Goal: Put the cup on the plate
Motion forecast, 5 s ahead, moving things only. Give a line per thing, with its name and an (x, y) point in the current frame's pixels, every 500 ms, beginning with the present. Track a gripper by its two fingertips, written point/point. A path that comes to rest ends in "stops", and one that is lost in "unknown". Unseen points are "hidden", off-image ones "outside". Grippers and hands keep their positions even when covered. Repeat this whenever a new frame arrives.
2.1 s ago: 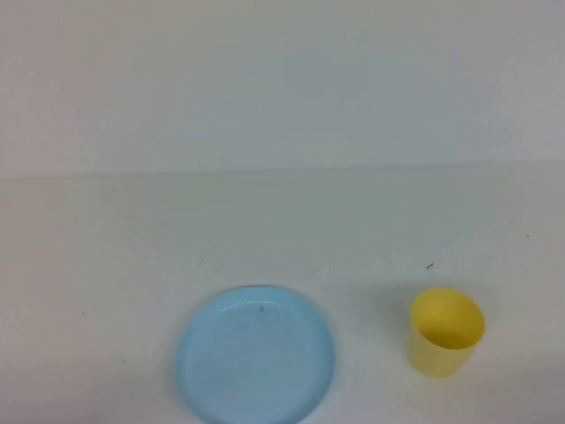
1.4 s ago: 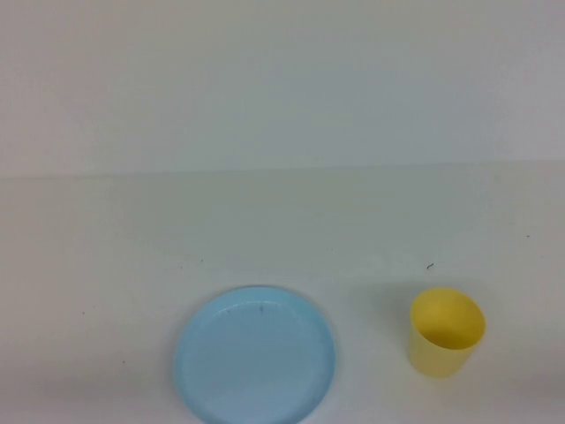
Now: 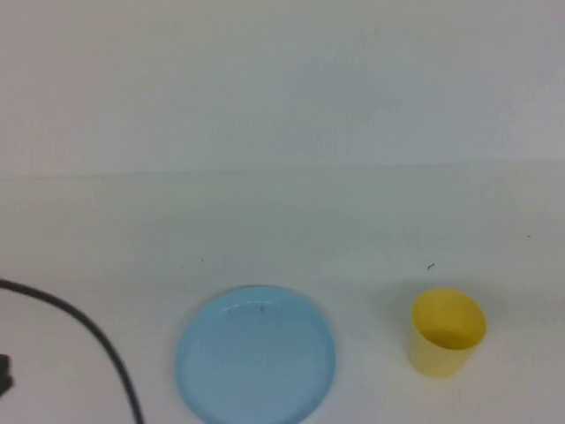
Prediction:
light blue plate: (255, 357) (255, 357) (255, 357) (255, 357) (253, 357) (258, 356) (279, 352) (307, 351) (320, 353) stops
yellow cup: (446, 331) (446, 331) (446, 331) (446, 331) (446, 331) (446, 331) (446, 331) (446, 331) (446, 331) (449, 326) (455, 318)
robot's left gripper: outside (185, 271)/(206, 281) (181, 292)/(220, 308) (186, 308)/(221, 322) (178, 323)/(198, 329) (182, 322)/(196, 326) (202, 317)/(206, 318) (259, 297)/(261, 298) (254, 285)/(282, 292) (183, 138)/(191, 143) (72, 176)/(75, 177)
robot's right gripper: outside outside outside outside outside outside outside outside outside (505, 279)/(533, 263) (456, 285)/(481, 271)

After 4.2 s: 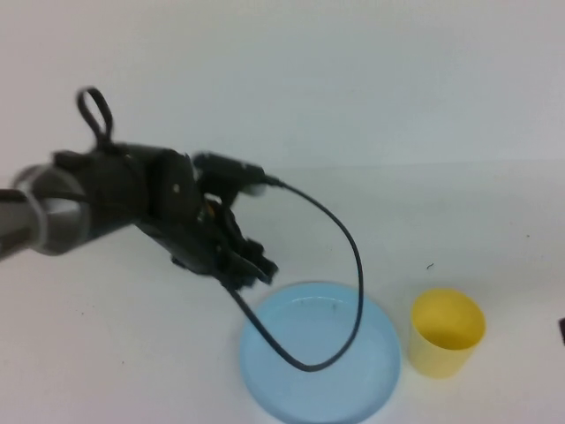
yellow cup: (446, 331) (452, 323) (457, 314) (445, 309) (359, 320) (325, 324) stops
robot's left gripper: (235, 245)/(265, 256) (126, 120)/(129, 122) (55, 221)/(58, 222) (29, 303)/(31, 305) (23, 291)/(26, 293) (28, 294)/(30, 295) (25, 283)/(27, 284) outside outside outside outside
robot's right gripper: outside (480, 273)/(507, 258) (452, 296)/(475, 284) (457, 245)/(459, 243) (332, 269)/(334, 268) (323, 290)/(328, 285) (310, 237)/(345, 216) (474, 145)/(476, 144) outside outside outside

